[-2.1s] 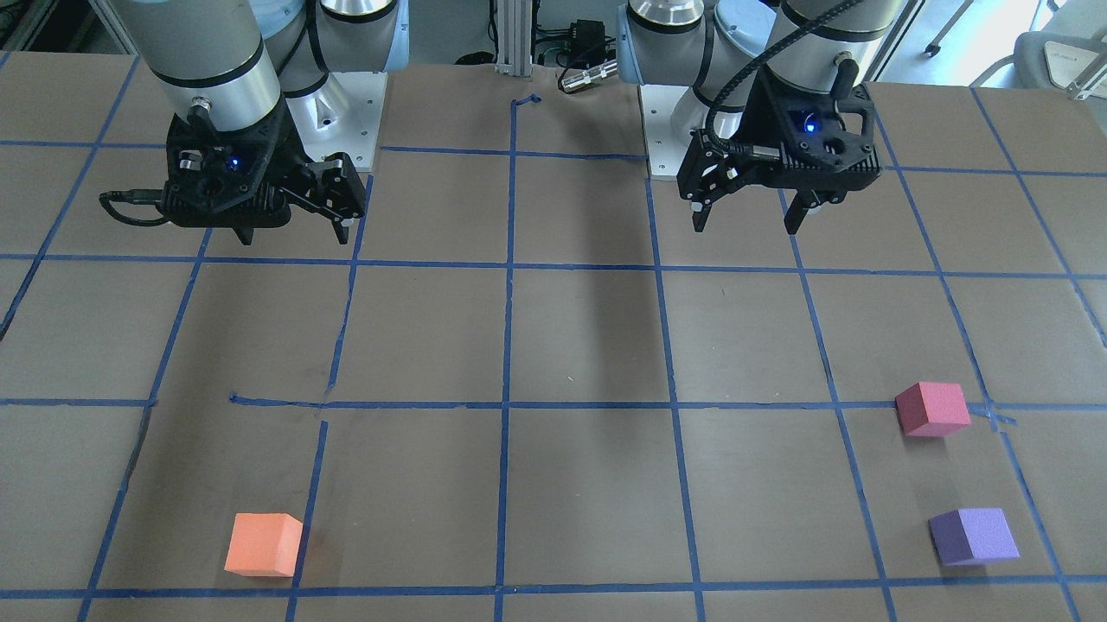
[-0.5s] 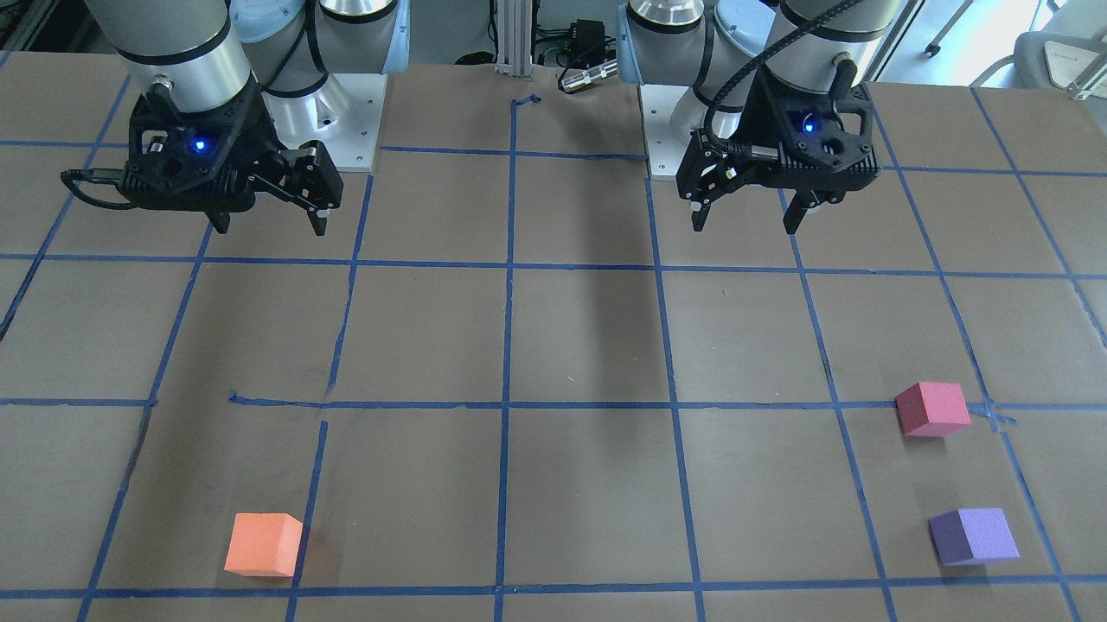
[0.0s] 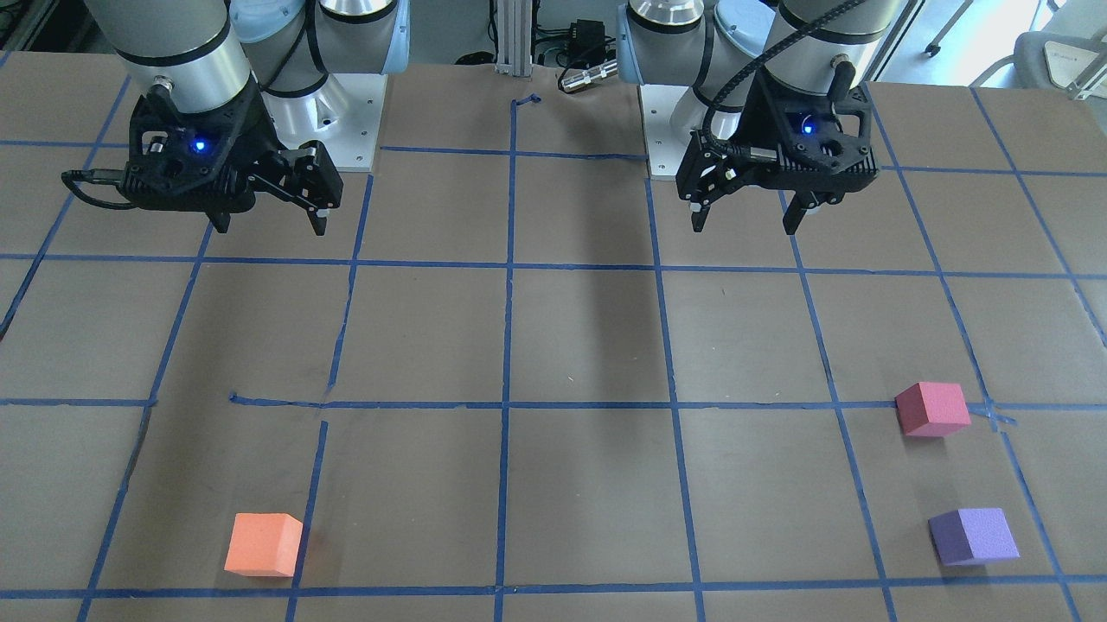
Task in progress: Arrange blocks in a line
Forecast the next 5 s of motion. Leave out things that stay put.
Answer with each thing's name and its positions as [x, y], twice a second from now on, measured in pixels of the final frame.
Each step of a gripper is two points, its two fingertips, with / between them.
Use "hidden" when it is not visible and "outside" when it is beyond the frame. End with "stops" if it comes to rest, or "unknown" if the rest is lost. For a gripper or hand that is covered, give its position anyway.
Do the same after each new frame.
orange block: [265, 544] [265, 544] [265, 544] [265, 544] [265, 544] [265, 544] [265, 544] [265, 544] [265, 544] [282, 550] [310, 553]
robot's right gripper: [317, 228]/[227, 226] [305, 236]/[213, 234] [291, 247]/[199, 244] [265, 295]/[170, 298] [255, 401]/[162, 410] [261, 491]/[172, 500] [276, 533]/[194, 539] [298, 543]/[222, 548] [300, 548]/[229, 553] [287, 554]/[241, 557] [365, 547]/[317, 549]

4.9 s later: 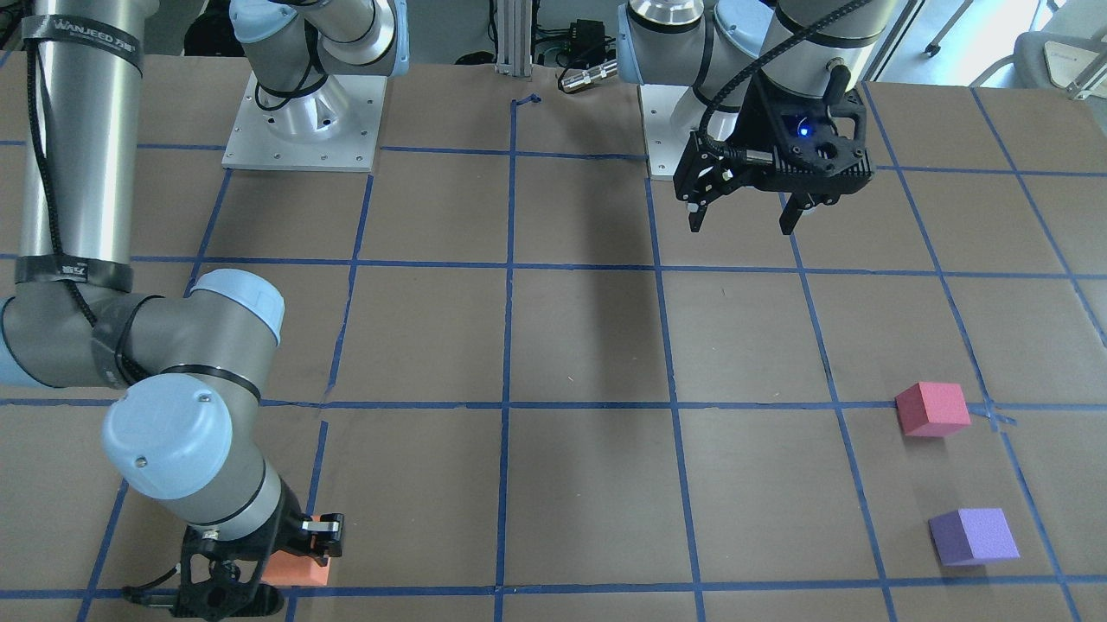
orange block: [296, 555] [417, 543] [490, 534] [514, 527] [520, 521] [526, 515] stops
robot's left gripper: [778, 231]/[696, 229] [778, 231]/[696, 229] [778, 231]/[696, 229] [778, 231]/[696, 228] [778, 231]/[695, 229] [778, 232]/[695, 229] [778, 232]/[695, 229] [792, 246]/[708, 244] [778, 297]/[694, 293] [729, 375]/[648, 374] [630, 447]/[556, 444]
robot's right gripper: [350, 550]/[302, 552] [454, 530]/[409, 529] [514, 530]/[471, 528] [538, 518]/[497, 517] [544, 512]/[503, 512] [558, 509]/[490, 507] [548, 490]/[474, 485] [459, 447]/[374, 453] [349, 320]/[260, 323] [283, 248]/[194, 242] [275, 229]/[184, 221]

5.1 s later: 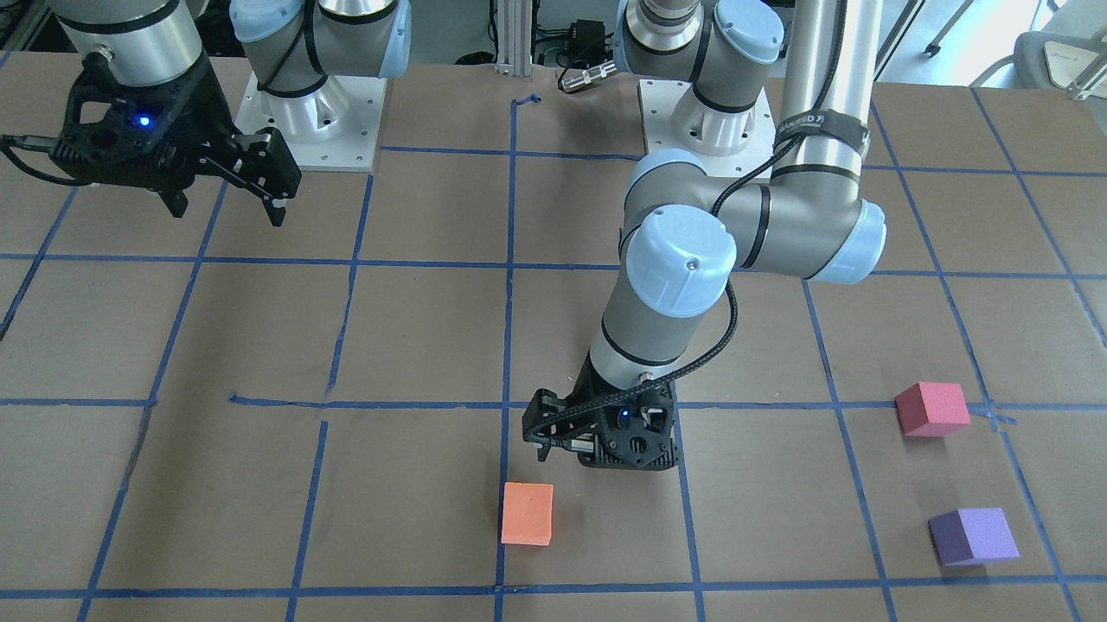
orange block: [528, 513] [528, 513] [528, 513] [528, 513] [540, 518] [553, 523] [647, 524] [822, 522] [909, 501] [966, 480] [964, 473]
robot's left gripper: [619, 456]/[545, 453] [578, 494]/[507, 493] [567, 506]/[500, 508] [563, 519]/[493, 521] [565, 517]/[498, 520] [562, 516]/[509, 518] [636, 534]/[594, 534] [821, 520]/[782, 524] [939, 492]/[905, 498] [963, 473]/[930, 478] [969, 458]/[938, 464]
robot's right gripper: [275, 223]/[183, 216] [283, 204]/[191, 199] stops

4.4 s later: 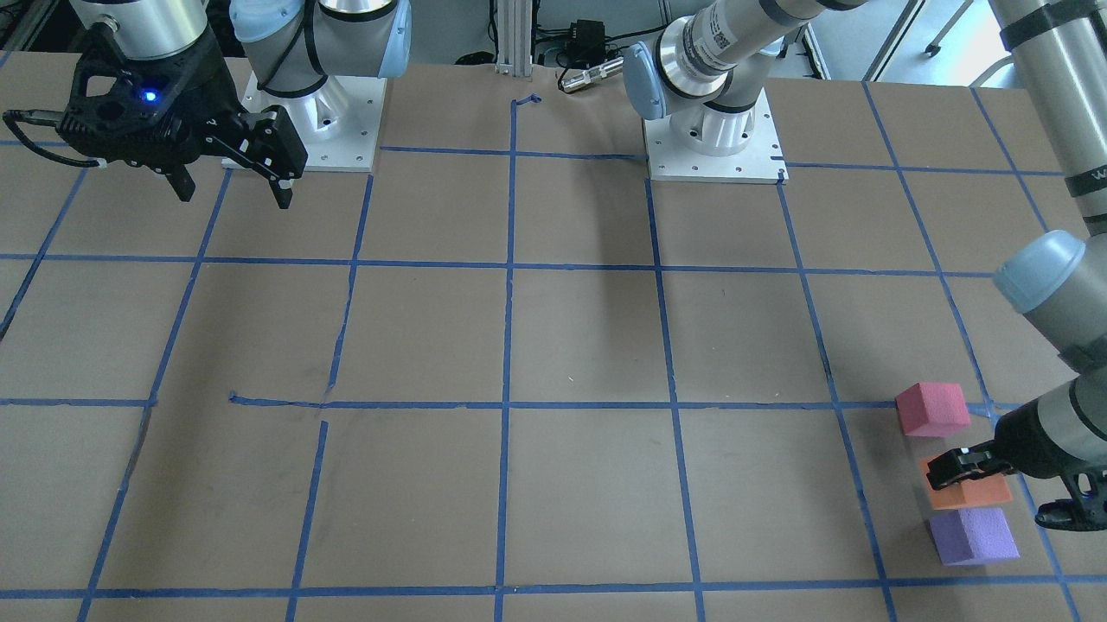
orange block: [967, 482] [964, 474] [962, 467] [959, 461] [955, 460] stops
robot's left gripper: [961, 478]/[928, 483] [966, 460]/[934, 466] [968, 456]/[937, 462] [957, 461]/[926, 465] [947, 462]/[916, 465] [960, 457]/[909, 460] [968, 443]/[909, 445] [899, 367]/[825, 362] [753, 269]/[670, 264] [773, 191]/[687, 184] [842, 193]/[754, 193]

